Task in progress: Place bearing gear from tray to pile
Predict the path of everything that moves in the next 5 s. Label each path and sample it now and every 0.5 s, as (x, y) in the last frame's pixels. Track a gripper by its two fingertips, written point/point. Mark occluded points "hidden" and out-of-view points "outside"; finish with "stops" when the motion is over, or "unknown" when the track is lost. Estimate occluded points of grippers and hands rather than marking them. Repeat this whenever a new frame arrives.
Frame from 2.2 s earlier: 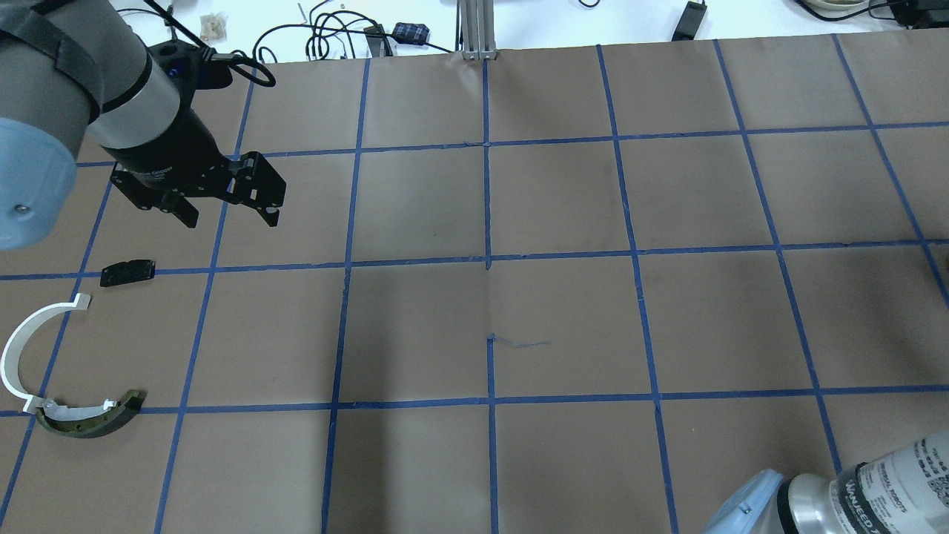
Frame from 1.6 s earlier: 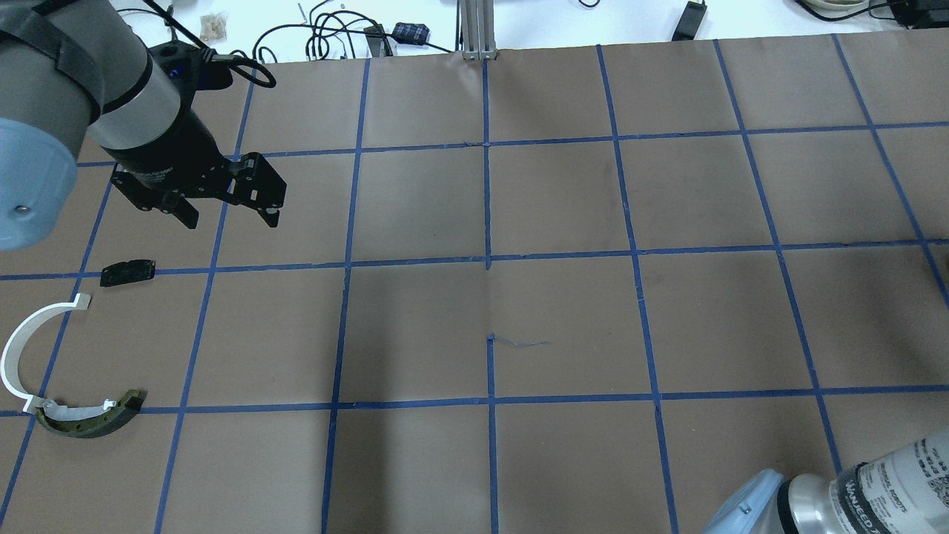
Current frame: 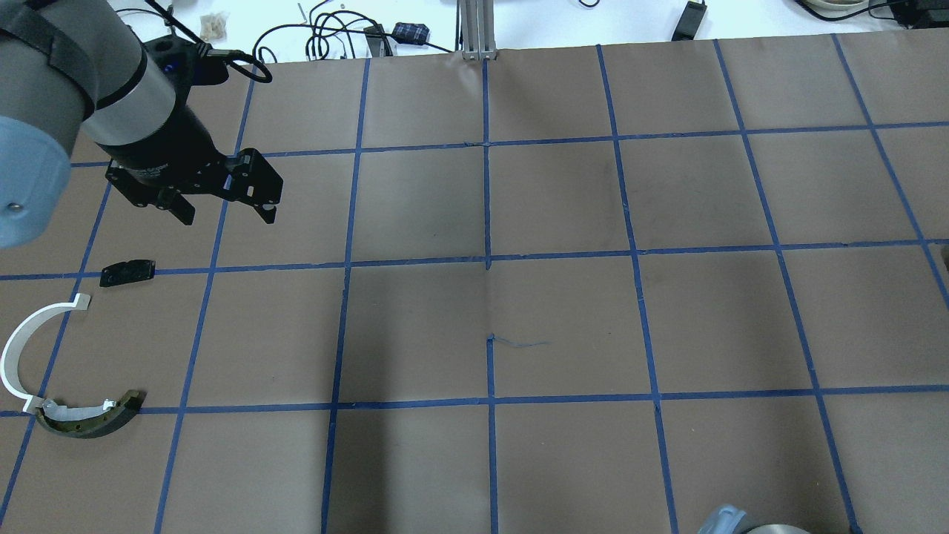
small black bearing gear: hidden (817, 171) (685, 176) (510, 222) (463, 247) (475, 249) stops
robot's left gripper: (197, 219)/(271, 217) (198, 219)/(271, 217) (199, 219)/(272, 217) (198, 218)/(271, 216) (190, 221)/(261, 215) (206, 217)/(274, 209) (270, 203)/(332, 198) (357, 207)/(411, 210) (416, 221)/(466, 228) (444, 232)/(492, 240) (450, 239)/(496, 246)
robot's right gripper: outside (791, 170)/(814, 172) (556, 203)/(573, 206) (459, 237)/(473, 237) (458, 243)/(473, 242) (457, 216)/(513, 213) (556, 156)/(623, 154) (798, 134)/(870, 123) outside outside outside

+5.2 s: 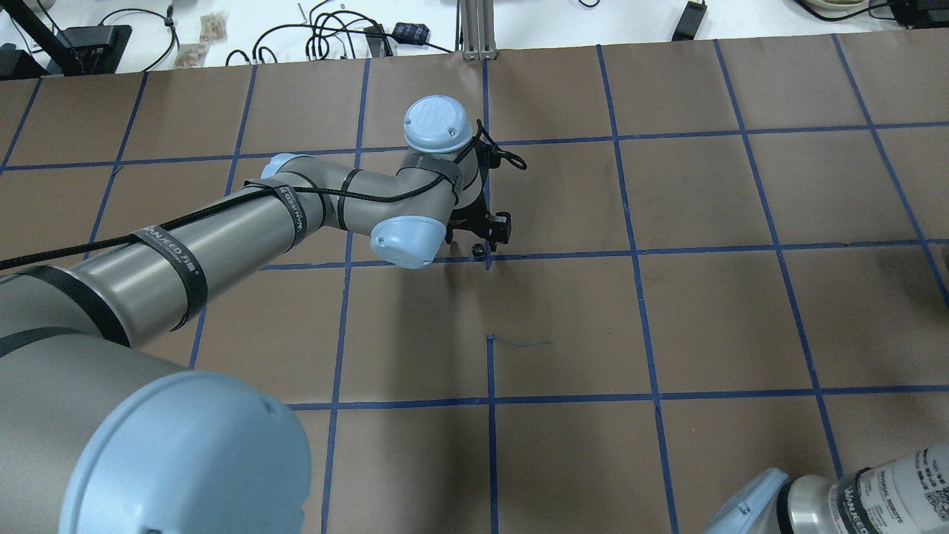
small black bearing gear: (477, 249) (478, 249) (473, 243) (405, 208) (240, 204) (117, 261) (66, 312) (70, 331) (83, 338) (90, 343) (90, 343)
small black bearing gear: hidden hidden hidden hidden hidden (888, 122) (767, 144) (574, 187) (490, 222) (463, 252) (462, 272)
robot's left gripper: (453, 242)/(494, 248) (462, 248)/(489, 252) (473, 246)/(486, 248) (403, 212)/(417, 213) (245, 201)/(258, 201) (97, 260)/(111, 260) (62, 325)/(75, 324) (71, 338)/(84, 337) (84, 334)/(103, 331) (75, 290)/(123, 285) (140, 223)/(190, 224)
robot's right gripper: outside outside outside outside outside outside (758, 131)/(781, 130) (547, 197)/(565, 197) (466, 238)/(481, 238) (461, 244)/(476, 244) (453, 235)/(484, 235)

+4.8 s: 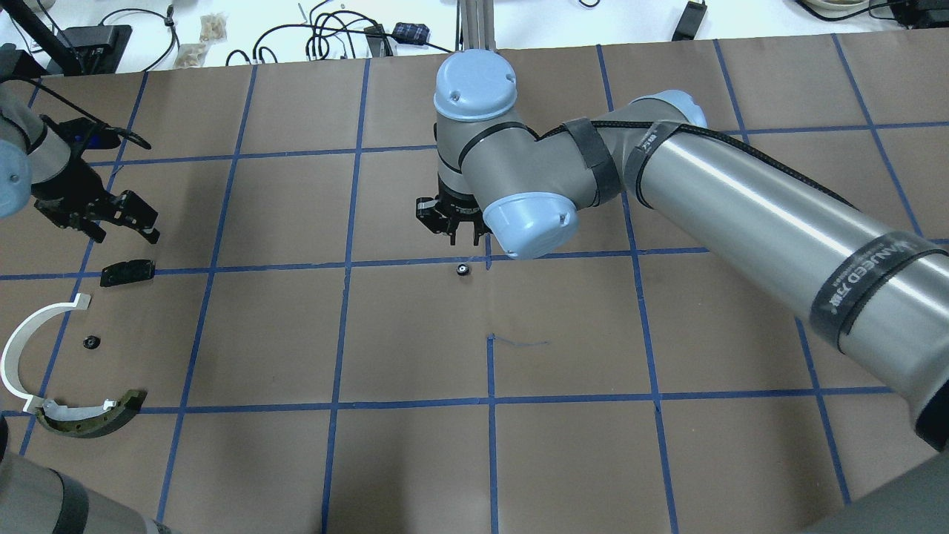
small black bearing gear: (463, 268) (461, 276) (461, 276) (461, 276) (461, 276) (461, 276) (461, 276) (461, 276) (447, 264) (350, 228) (225, 245)
robot's left gripper: (112, 240)/(162, 240) (191, 207)/(243, 207) (302, 201)/(356, 201) (391, 216)/(445, 221) (421, 240)/(471, 248) (433, 259)/(479, 267) (436, 267)/(475, 274) (441, 273)/(469, 279) (444, 264)/(458, 266) (351, 230)/(364, 232) (214, 240)/(226, 242)
robot's right gripper: (456, 243)/(480, 243) (458, 203)/(511, 205) (596, 152)/(661, 153) (673, 163)/(745, 164) (676, 158)/(749, 161) (663, 143)/(741, 151) (651, 148)/(732, 154) (650, 149)/(730, 147) stops

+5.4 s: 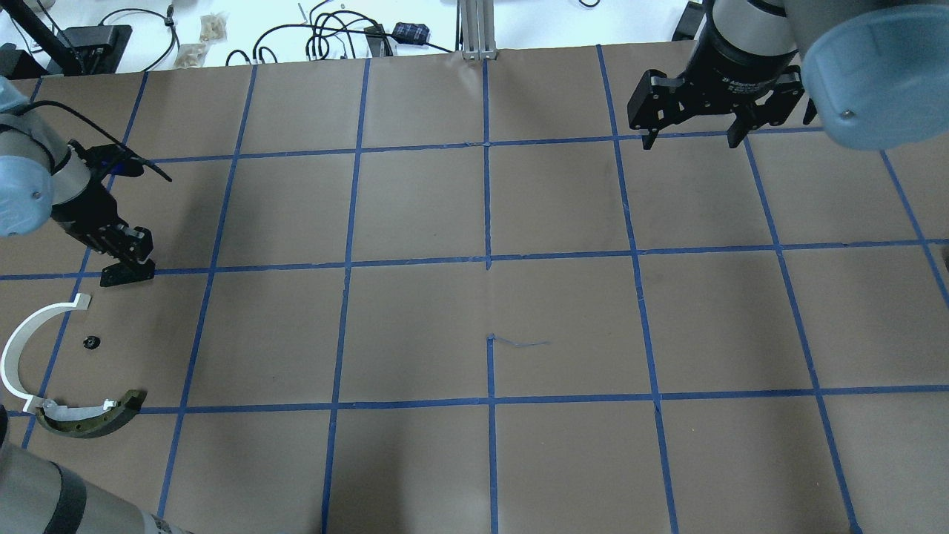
small black bearing gear: (135, 260) (101, 311) (97, 322) (96, 329) (99, 331) hidden hidden (102, 335) stops
robot's left gripper: (144, 270)/(155, 272) (99, 318)/(110, 319) (98, 327)/(109, 328) (94, 334)/(105, 335) (90, 335)/(109, 336) (78, 328)/(121, 327) (87, 328)/(131, 326) (91, 329)/(128, 328) (70, 301)/(118, 302) (85, 220)/(141, 221) (101, 181)/(169, 182)

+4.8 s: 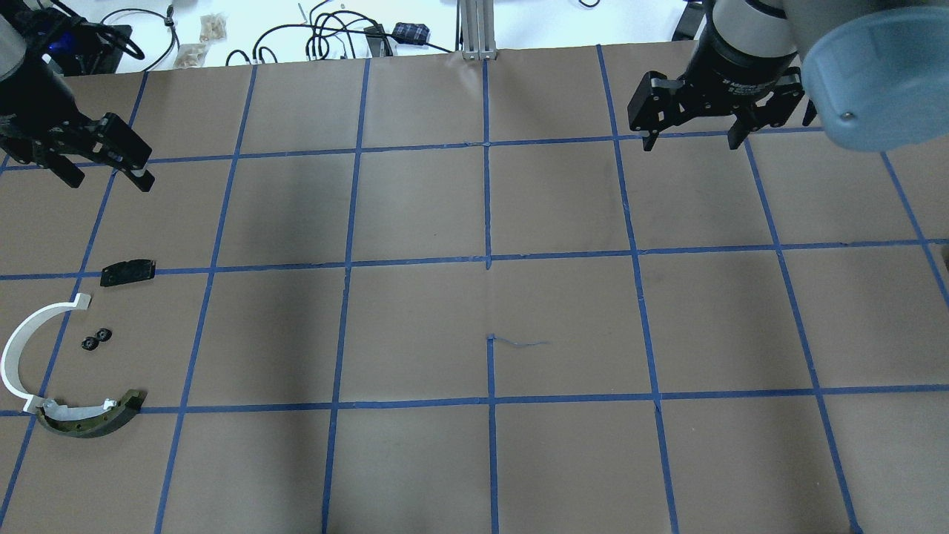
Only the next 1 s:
robot's left gripper: (85, 189)/(149, 192) (158, 190)/(228, 188) (231, 205)/(302, 207)

